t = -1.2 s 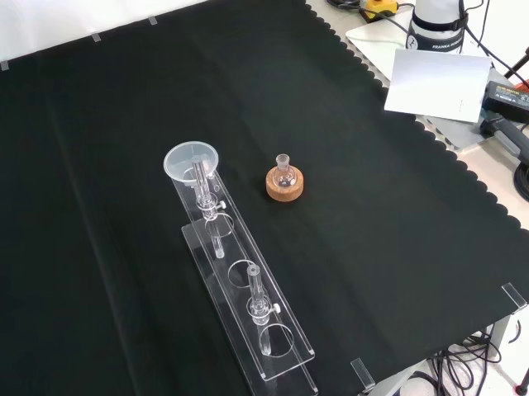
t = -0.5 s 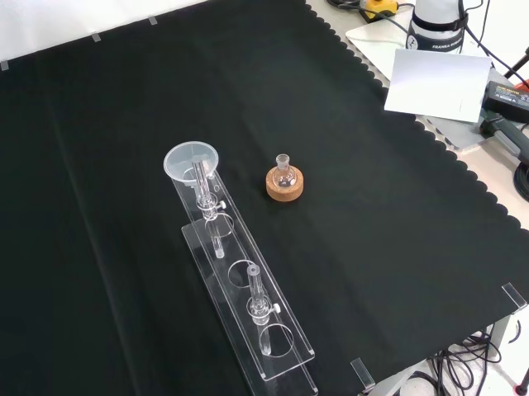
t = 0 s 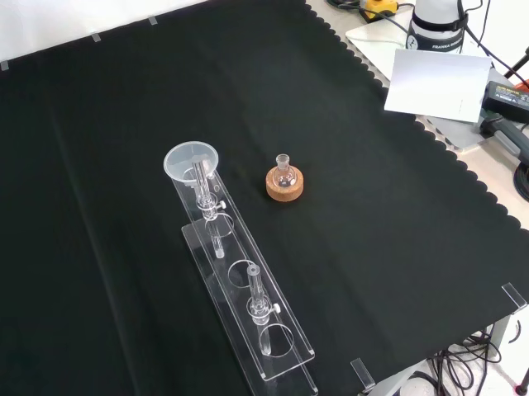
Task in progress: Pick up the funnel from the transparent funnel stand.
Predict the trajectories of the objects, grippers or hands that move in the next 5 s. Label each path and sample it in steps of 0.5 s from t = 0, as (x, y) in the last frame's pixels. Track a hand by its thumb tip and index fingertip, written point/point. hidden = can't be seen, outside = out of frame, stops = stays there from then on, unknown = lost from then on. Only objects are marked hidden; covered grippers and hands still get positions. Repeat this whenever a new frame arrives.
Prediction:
five-fingered robot hand: outside outside (256, 33)/(184, 11) (259, 63)/(181, 45) (257, 104)/(174, 94) (252, 140)/(165, 138) (245, 156)/(158, 155) (236, 165)/(150, 165) (229, 173)/(145, 173) (227, 174)/(150, 171) (224, 174)/(154, 169)

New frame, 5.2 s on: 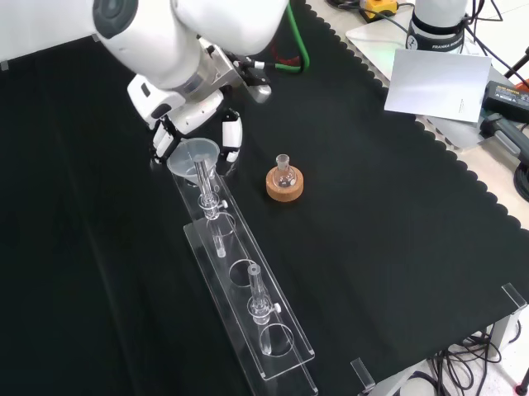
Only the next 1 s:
translucent plastic funnel: (194, 165) (205, 131) (216, 98)
five-fingered robot hand: (223, 174)/(155, 168) (235, 143)/(163, 129) (247, 112)/(171, 90)

